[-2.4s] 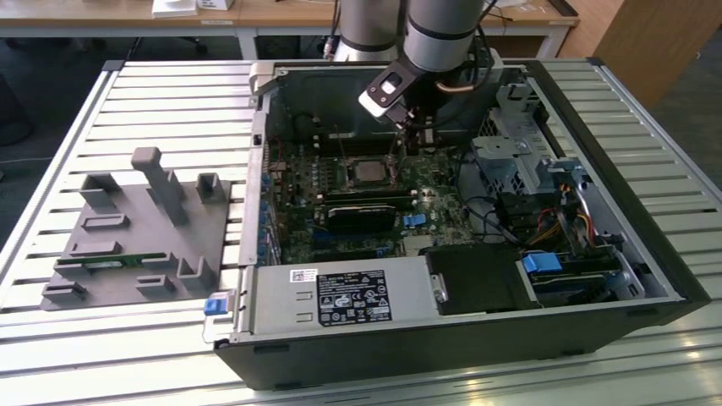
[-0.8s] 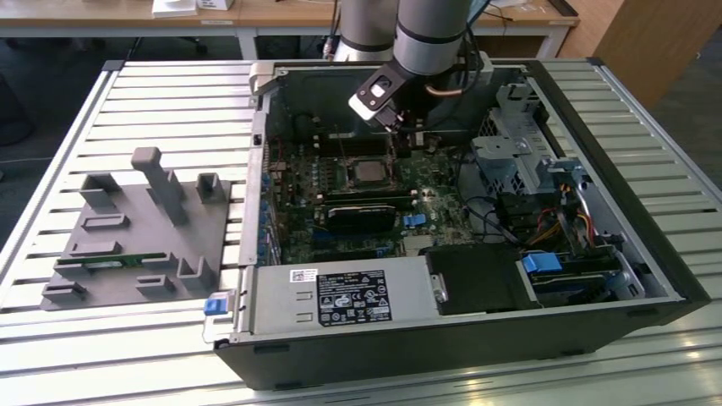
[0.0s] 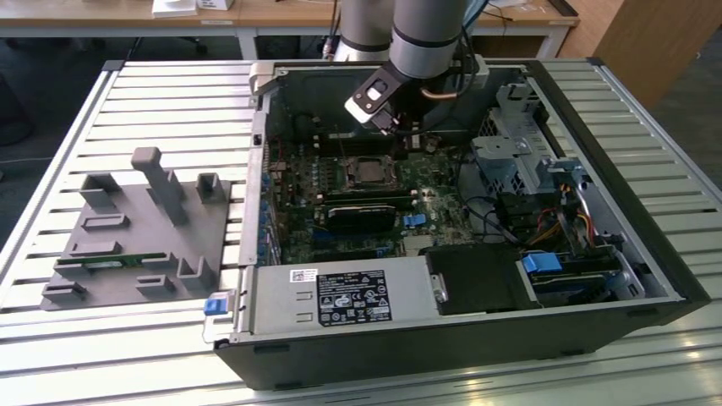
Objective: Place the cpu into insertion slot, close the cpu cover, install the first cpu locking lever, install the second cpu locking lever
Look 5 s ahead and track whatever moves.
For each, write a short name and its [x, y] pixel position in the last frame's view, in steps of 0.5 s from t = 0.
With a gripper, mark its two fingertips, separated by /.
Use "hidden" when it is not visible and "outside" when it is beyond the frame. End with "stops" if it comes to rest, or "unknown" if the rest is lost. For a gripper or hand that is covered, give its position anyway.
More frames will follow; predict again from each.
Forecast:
gripper: [399, 164]/[399, 163] [395, 165]/[394, 165] [388, 166]/[388, 165] [386, 168]/[386, 168] [381, 171]/[381, 171] [372, 172]/[372, 172] [367, 173]/[367, 172] [363, 173]/[363, 173] stops

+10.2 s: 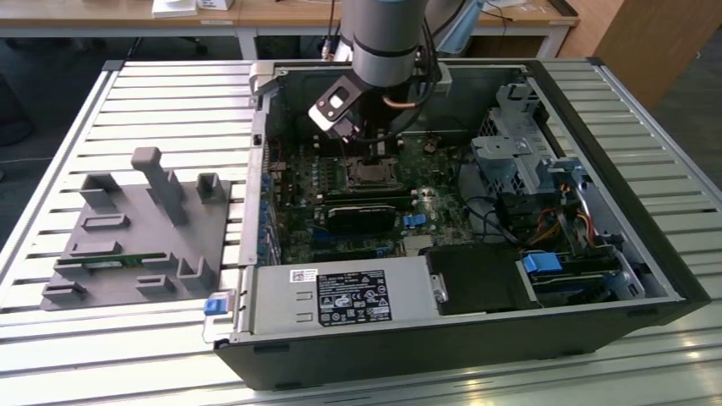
gripper: [371, 169]/[371, 168] [371, 167]/[371, 167] [371, 166]/[371, 166] [371, 165]/[371, 165] [371, 165]/[371, 164] [371, 163]/[371, 163] [371, 161]/[371, 161] [371, 159]/[371, 159] [372, 156]/[372, 156] stops

